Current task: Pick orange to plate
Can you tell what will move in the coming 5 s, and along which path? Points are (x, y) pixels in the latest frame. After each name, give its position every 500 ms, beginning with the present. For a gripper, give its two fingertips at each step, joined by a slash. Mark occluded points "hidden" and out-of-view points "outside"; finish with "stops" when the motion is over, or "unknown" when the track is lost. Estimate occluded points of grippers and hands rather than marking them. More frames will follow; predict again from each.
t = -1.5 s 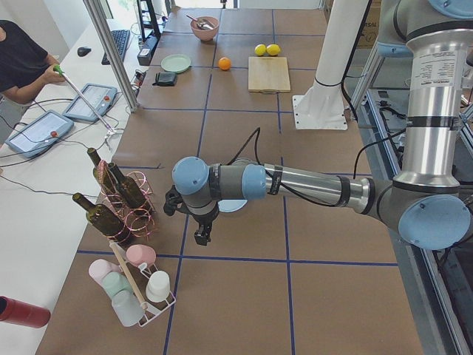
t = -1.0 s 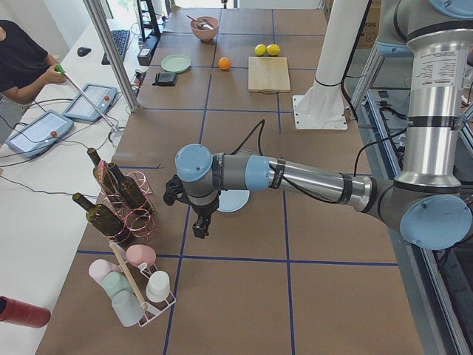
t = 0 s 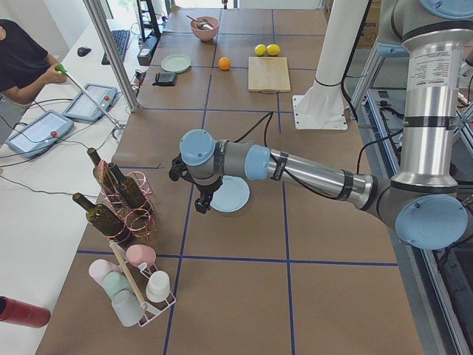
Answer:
light blue plate: (229, 194) (229, 194) (229, 194) (229, 194) (229, 194) (230, 188) (234, 159) (237, 118) (238, 99) (237, 105) (236, 108)
robot's left gripper: (208, 211)/(219, 188) (209, 220)/(215, 200) (219, 218)/(224, 200) (224, 219)/(228, 202) (226, 217)/(229, 207) (227, 211)/(228, 211) (227, 184)/(227, 184) (230, 131)/(230, 131) (240, 114)/(240, 114) (238, 118)/(238, 117) (238, 115)/(238, 109)
robot's right gripper: (225, 8)/(223, 3) (225, 9)/(223, 4) (226, 9)/(224, 4) (226, 9)/(223, 4) (225, 9)/(223, 4) (225, 8)/(223, 4) (225, 8)/(222, 3) (224, 7)/(222, 2) (224, 8)/(221, 3) (225, 12)/(222, 8) (225, 26)/(223, 22)

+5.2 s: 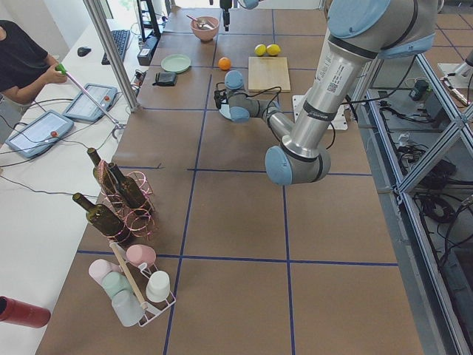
orange fruit: (224, 64) (224, 64) (224, 64) (224, 64) (224, 64) (224, 64) (224, 64) (225, 66) (227, 74) (230, 86) (233, 99)
robot's left gripper: (239, 115)/(238, 104) (239, 116)/(237, 100) (238, 116)/(236, 100) (238, 116)/(236, 100) (238, 116)/(236, 100) (238, 116)/(236, 100) (238, 116)/(236, 100) (238, 105)/(237, 88) (237, 94)/(236, 75) (235, 97)/(234, 78) (235, 98)/(234, 79)
robot's right gripper: (227, 36)/(226, 31) (227, 54)/(227, 47) (225, 58)/(226, 50) (223, 62)/(224, 55) (224, 64)/(225, 57) (224, 66)/(225, 58) (223, 68)/(224, 61) (223, 69)/(224, 63) (232, 90)/(234, 84) (234, 104)/(236, 98) (233, 106)/(236, 100)

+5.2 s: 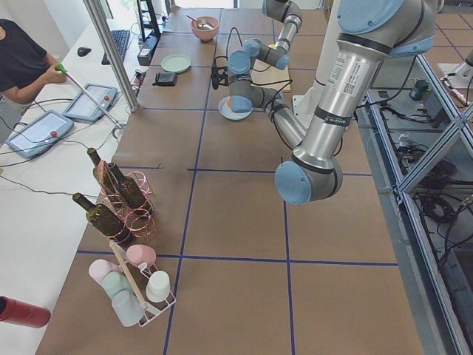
robot's left gripper: (235, 98)/(234, 79) (235, 98)/(234, 79) (234, 99)/(233, 80) (227, 112)/(228, 94) (213, 147)/(219, 129) (203, 181)/(213, 163) (205, 208)/(215, 186) (213, 218)/(222, 194) (218, 222)/(226, 198) (223, 234)/(230, 209) (215, 237)/(223, 212)
robot's right gripper: (232, 107)/(235, 100) (232, 108)/(235, 101) (231, 92)/(235, 86) (225, 53)/(227, 49) (219, 25)/(219, 19) (224, 4)/outside outside outside (229, 0)/outside (232, 3)/outside (233, 5)/outside

